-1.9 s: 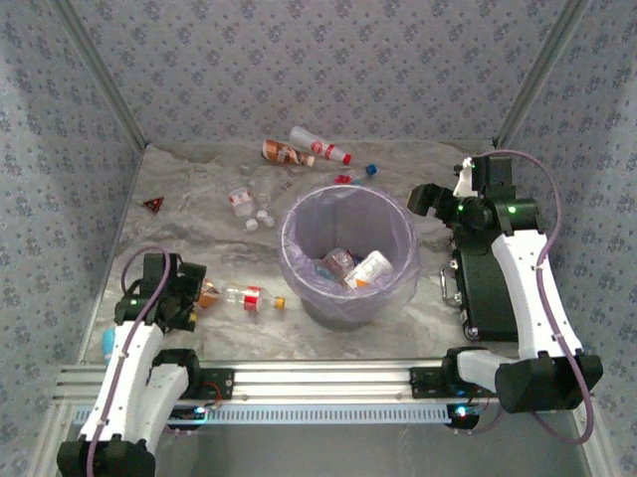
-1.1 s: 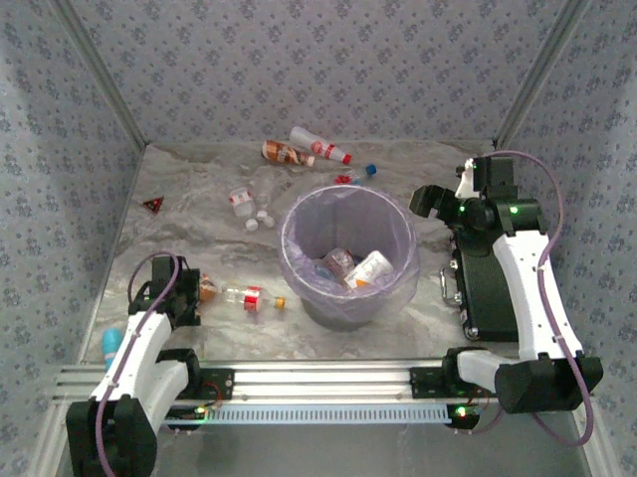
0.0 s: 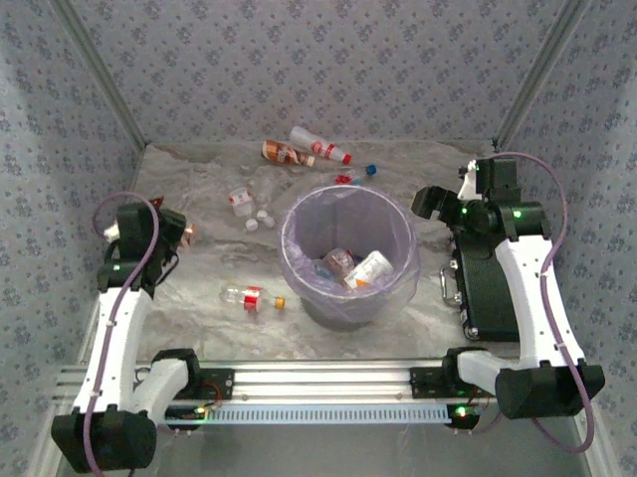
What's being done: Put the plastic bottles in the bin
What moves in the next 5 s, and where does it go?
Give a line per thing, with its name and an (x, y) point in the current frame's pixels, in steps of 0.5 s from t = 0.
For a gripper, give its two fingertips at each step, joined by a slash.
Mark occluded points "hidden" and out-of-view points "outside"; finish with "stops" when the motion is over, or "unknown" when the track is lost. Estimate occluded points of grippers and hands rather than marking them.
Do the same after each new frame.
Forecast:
brown coffee bottle: (164, 232) (212, 152) (321, 186) (344, 233) (354, 265) (340, 266) (338, 265) (338, 265) (340, 264) stops
robot's left gripper: (168, 240)/(175, 220) (216, 168)/(232, 159) (320, 199)/(333, 206) (338, 241)/(350, 250) (339, 263)/(357, 281) (349, 262)/(359, 271) (349, 264)/(360, 273) (315, 209)/(339, 225) (220, 235)/(255, 223) (218, 310)/(240, 280) (243, 310)/(257, 279)
robot's right gripper: (418, 205)/(451, 220) (402, 195)/(425, 209) (396, 208)/(408, 215) stops

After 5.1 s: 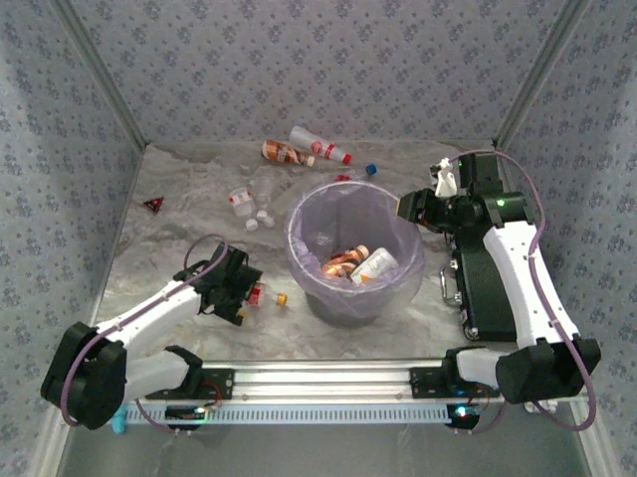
clear bottle with yellow cap: (253, 294) (252, 295) (238, 245) (269, 208) (300, 171) (325, 217) (350, 263) (354, 276) (352, 278) stops
robot's left gripper: (245, 312)/(257, 281) (248, 305)/(256, 285) (233, 251)/(244, 233) (221, 193)/(239, 183) (295, 165)/(314, 170) (346, 207)/(360, 218) (358, 254)/(370, 266) (355, 264)/(370, 280) (352, 253)/(368, 268) (297, 182)/(325, 190) (223, 174)/(255, 162)
robot's right gripper: (398, 211)/(410, 217) (397, 212)/(408, 217) (388, 214)/(400, 218) (391, 205)/(412, 216) (400, 204)/(422, 216) (406, 222)/(416, 229) (405, 229)/(412, 233) (405, 228)/(412, 232) (405, 228)/(411, 232) (405, 228)/(411, 232) (398, 221)/(416, 232)

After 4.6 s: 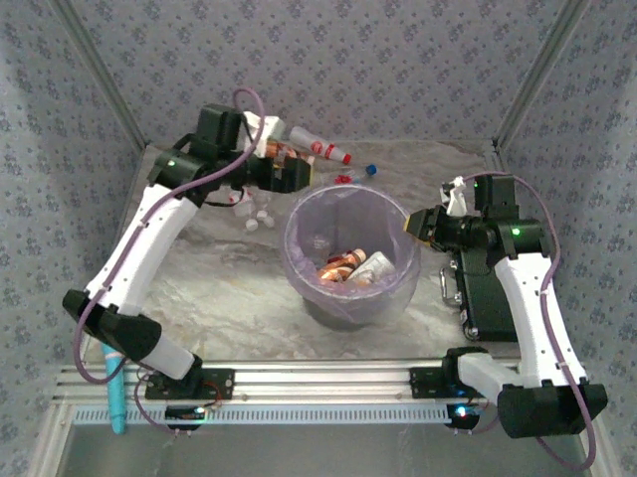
white-capped bottle with red and white label: (240, 198) (239, 198) (238, 198) (237, 199) (231, 202) (229, 203) (243, 177) (258, 150) (282, 160) (308, 178) (334, 197)
robot's left gripper: (279, 172)/(310, 176) (217, 179)/(248, 164) (219, 204)/(246, 186) (224, 218)/(251, 201) (224, 220)/(247, 207) (224, 219)/(242, 209) (213, 197)/(232, 189) (239, 163)/(259, 163) (308, 183)/(320, 197) (324, 200)/(333, 214) (324, 193)/(340, 215)
robot's right gripper: (405, 227)/(411, 232) (397, 221)/(416, 233) (393, 221)/(417, 235) (393, 220)/(418, 235) (393, 221)/(418, 235) (393, 221)/(418, 235) (397, 215)/(423, 228) (391, 180)/(418, 190) (337, 156)/(363, 157) (333, 154)/(355, 153) (346, 151)/(363, 151)

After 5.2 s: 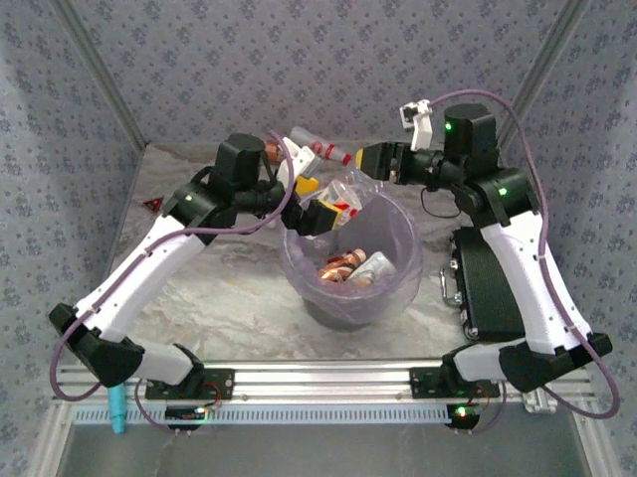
white-capped bottle with red and white label: (341, 202) (339, 222) (347, 240) (355, 247) stops
small clear ribbed bottle: hidden hidden hidden hidden hidden (262, 195) (262, 195) (262, 195) (262, 196) (258, 190) (256, 166)
robot's left gripper: (319, 187)/(340, 213) (278, 198)/(308, 209) (273, 210)/(301, 216) (273, 210)/(301, 216) (268, 201)/(300, 208) (230, 173)/(261, 168) (241, 181)/(269, 175) (251, 191)/(277, 185) (255, 194)/(274, 189) (250, 189)/(265, 187) (237, 154)/(252, 153)
robot's right gripper: (359, 157)/(375, 158) (349, 188)/(365, 189) (341, 197)/(367, 196) (376, 202)/(393, 202) (389, 205)/(411, 207) (396, 201)/(419, 206) (400, 212)/(422, 219) (409, 217)/(431, 224) (410, 217)/(431, 225) (408, 217)/(429, 225) (405, 214)/(425, 222)

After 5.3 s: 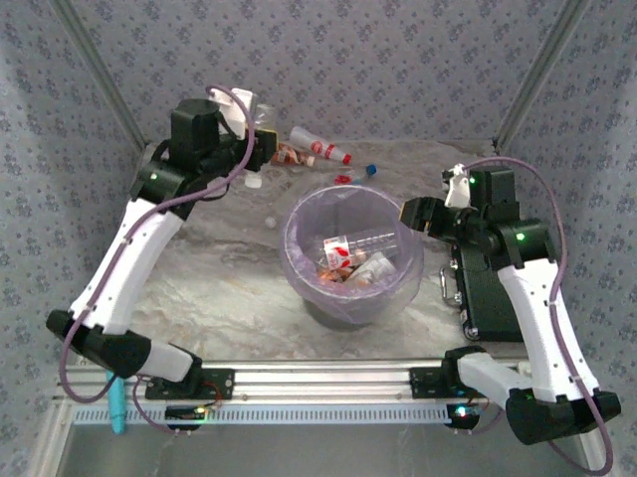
small clear ribbed bottle: (260, 143) (323, 199) (332, 216) (333, 222) (330, 232) (325, 240) (316, 237) stops
robot's left gripper: (254, 131)/(271, 135) (329, 184)/(341, 194) (334, 214)/(349, 228) (338, 210)/(353, 224) (331, 227)/(341, 234) (326, 226)/(345, 238) (326, 201)/(352, 217) (295, 168)/(325, 183) (244, 172)/(271, 172) (271, 188)/(294, 187) (280, 191)/(300, 192)
robot's right gripper: (402, 213)/(419, 220) (396, 223)/(406, 227) (397, 225)/(405, 228) (397, 225)/(405, 228) (397, 225)/(405, 228) (396, 224)/(404, 226) (396, 220)/(407, 223) (394, 217)/(407, 221) (394, 218)/(406, 222) stops

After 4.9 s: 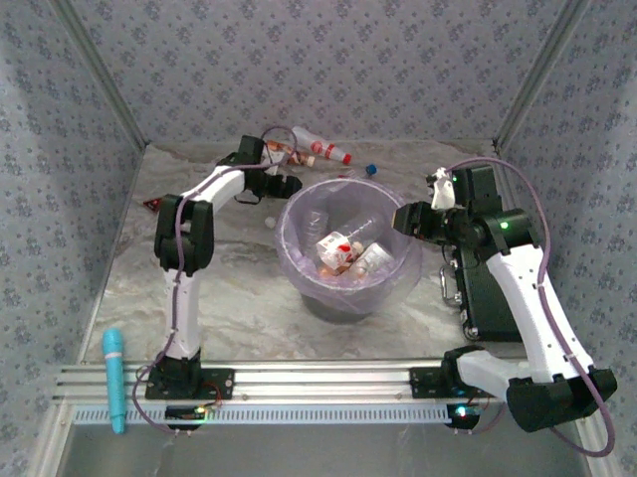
clear square bottle with pale label: (285, 196) (284, 195) (283, 194) (283, 194) (284, 194) (285, 194) (264, 183) (243, 140) (312, 158) (329, 195) (336, 216)
robot's left gripper: (279, 192)/(299, 192) (285, 188)/(298, 189) (272, 185)/(285, 186) (273, 183)/(297, 185) (281, 193)/(302, 195) (282, 191)/(298, 193) (262, 179)/(278, 179) (236, 129)/(255, 131) (310, 145)/(326, 155) (344, 188)/(358, 199) (340, 211)/(354, 221)
robot's right gripper: (394, 222)/(407, 226) (395, 222)/(408, 226) (395, 222)/(408, 226) (395, 222)/(408, 226) (395, 222)/(408, 226) (396, 222)/(409, 226) (395, 216)/(409, 221) (396, 206)/(410, 212) (396, 201)/(410, 207) (403, 197)/(418, 203) (388, 192)/(403, 197)

